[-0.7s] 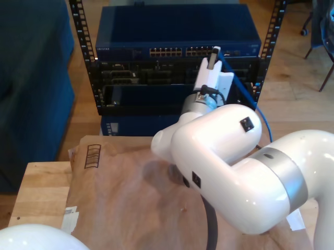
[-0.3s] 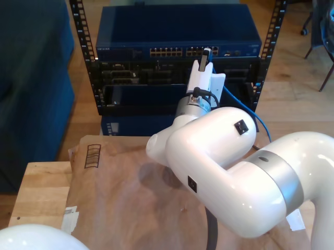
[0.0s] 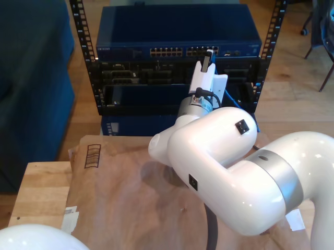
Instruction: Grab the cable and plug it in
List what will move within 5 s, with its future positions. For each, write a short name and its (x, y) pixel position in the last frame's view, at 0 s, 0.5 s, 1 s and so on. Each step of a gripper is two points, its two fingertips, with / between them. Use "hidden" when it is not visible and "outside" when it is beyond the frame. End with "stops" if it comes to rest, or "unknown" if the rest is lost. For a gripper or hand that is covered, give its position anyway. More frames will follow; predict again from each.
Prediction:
blue ethernet cable: (247, 115) (248, 117) (248, 118) (246, 119) (246, 119) (255, 130) stops
robot's right gripper: (209, 55)/(209, 58) (213, 56)/(212, 58) (211, 60)/(211, 63) (209, 58)/(209, 61) (211, 56)/(211, 59) (210, 56)/(210, 57) (219, 53)/(219, 67) (308, 81)/(317, 113) outside outside outside

